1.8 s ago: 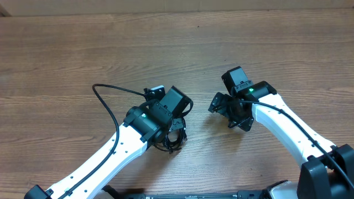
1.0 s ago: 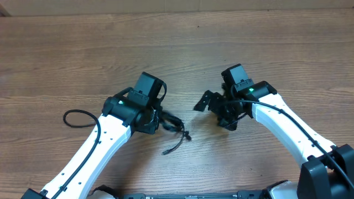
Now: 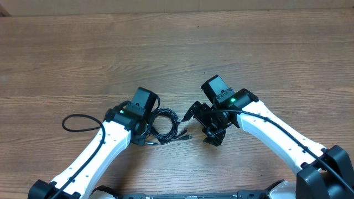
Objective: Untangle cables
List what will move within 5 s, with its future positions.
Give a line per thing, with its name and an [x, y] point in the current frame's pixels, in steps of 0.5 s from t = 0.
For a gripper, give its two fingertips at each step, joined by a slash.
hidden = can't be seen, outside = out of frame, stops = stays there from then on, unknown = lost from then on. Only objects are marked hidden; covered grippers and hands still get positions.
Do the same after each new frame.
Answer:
black cable bundle: [165, 127] [165, 128] [165, 127] [165, 121] [159, 112] [154, 109] [156, 118] [163, 124] [171, 126] [181, 121] [191, 113]
robot's left gripper: [140, 136]/[145, 121] [145, 135]/[147, 130] [147, 131]/[147, 131] [150, 114]/[150, 114] [147, 112]/[147, 112] [142, 100]/[142, 100] [142, 109]/[142, 108] [152, 117]/[152, 117] [154, 129]/[154, 129] [168, 121]/[168, 121] [183, 108]/[183, 107]

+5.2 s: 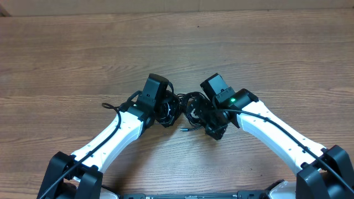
black cable bundle: [194, 109] [182, 115] [171, 116] [170, 116] [169, 116] [169, 117] [170, 118] [171, 117] [179, 122] [184, 125] [184, 125]
robot's left gripper: [184, 108]/[184, 108] [165, 115]/[165, 115] [158, 115]/[158, 114] [156, 115]/[156, 114] [156, 119]/[156, 119] [157, 119]/[157, 119] [157, 119]/[157, 119] [162, 115]/[162, 115] [162, 96]/[162, 96] [153, 83]/[153, 80] [155, 118]/[162, 105]
robot's right gripper: [187, 114]/[207, 132] [183, 108]/[203, 126] [184, 104]/[203, 122] [183, 110]/[194, 123] [178, 118]/[188, 127] [179, 118]/[188, 124] [183, 126]/[183, 126] [182, 127]/[183, 127] [184, 127]/[184, 127] [198, 135]/[198, 135] [199, 121]/[208, 125]

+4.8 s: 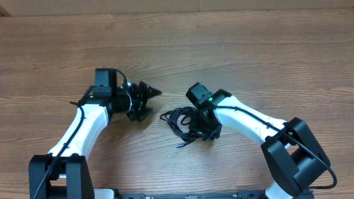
black cable bundle: [183, 124] [186, 125] [187, 125] [187, 125] [181, 109] [176, 99] [174, 100] [172, 100] [174, 102] [175, 101] [174, 97]
robot's left gripper: [154, 111]/[161, 94] [163, 128]/[171, 116] [167, 128]/[174, 117] [171, 126]/[171, 126] [163, 96]/[163, 96] [166, 92]/[167, 92] [159, 90]/[159, 90] [160, 90]/[160, 90] [162, 88]/[162, 88] [157, 83]/[157, 83] [142, 85]/[142, 84]
robot's right gripper: [194, 133]/[204, 136] [200, 107]/[210, 111] [206, 102]/[215, 106] [206, 103]/[216, 107] [202, 107]/[213, 111] [191, 97]/[204, 99] [182, 104]/[192, 97] [186, 95]/[189, 87] [185, 96]/[185, 96] [188, 103]/[188, 103] [189, 102]/[189, 102]

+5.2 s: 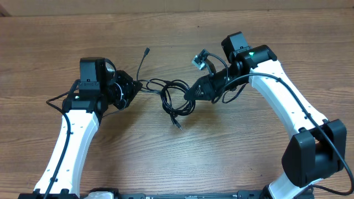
black cable bundle: [173, 96] [181, 98] [181, 98] [181, 98] [181, 98] [181, 100] [179, 101] [169, 114] [176, 101] [185, 93] [188, 90]
robot's left gripper: [140, 84]/[140, 84] [140, 92]/[150, 82] [142, 86]/[158, 75] [141, 82]/[160, 77] [145, 79]/[164, 81] [148, 77]/[168, 80] [144, 70]/[163, 68] [111, 77]/[124, 57] [122, 82]/[137, 63] [137, 90]/[143, 66] [166, 102]/[171, 75]
robot's right gripper: [187, 97]/[187, 97] [188, 95]/[188, 95] [188, 95]/[188, 95] [187, 96]/[187, 96] [188, 97]/[188, 97] [186, 101]/[186, 101] [186, 105]/[186, 105] [179, 117]/[179, 117] [179, 101]/[179, 101] [188, 94]/[188, 94] [183, 95]/[183, 95]

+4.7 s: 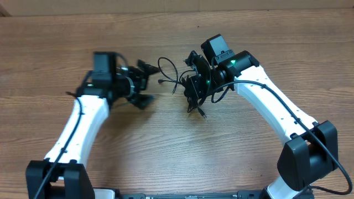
black cable bundle: [189, 90] [188, 90] [187, 90] [186, 90] [175, 103] [173, 108] [176, 109] [172, 110] [165, 111] stops
robot's left gripper: [155, 96]/[161, 70] [167, 104]/[171, 78] [173, 83]/[173, 83] [172, 83]/[173, 82] [180, 87]/[180, 87] [180, 83]/[180, 83] [162, 99]/[163, 94] [125, 126]/[144, 109] [127, 78]/[153, 71] [148, 108]/[175, 100] [154, 122]/[168, 113]
robot's right gripper: [187, 94]/[187, 94] [181, 95]/[181, 95] [179, 97]/[179, 97] [196, 80]/[196, 80] [202, 77]/[203, 78] [202, 83]/[207, 86] [195, 104]/[206, 105] [191, 99]/[205, 101] [189, 97]/[207, 99] [213, 83]/[233, 90] [218, 82]/[240, 90]

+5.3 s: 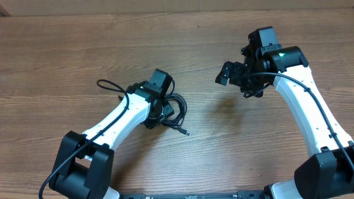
black cable bundle: [165, 110] [165, 110] [165, 110] [167, 109] [169, 109] [165, 102] [161, 96] [152, 96] stops
robot's left gripper: [157, 121]/[167, 114] [157, 119]/[164, 113] [160, 122]/[165, 117] [161, 121]/[166, 117] [166, 118]/[167, 118] [163, 114]/[163, 114] [160, 106]/[160, 106] [158, 102]/[158, 102] stops
robot's right gripper: [218, 81]/[241, 89] [218, 81]/[241, 89] [218, 81]/[241, 89] [218, 81]/[241, 89] [218, 81]/[241, 89] [218, 85]/[241, 93] [198, 91]/[217, 98] [178, 92]/[198, 100] [164, 98]/[184, 103] [161, 102]/[177, 106] [160, 99]/[171, 102]

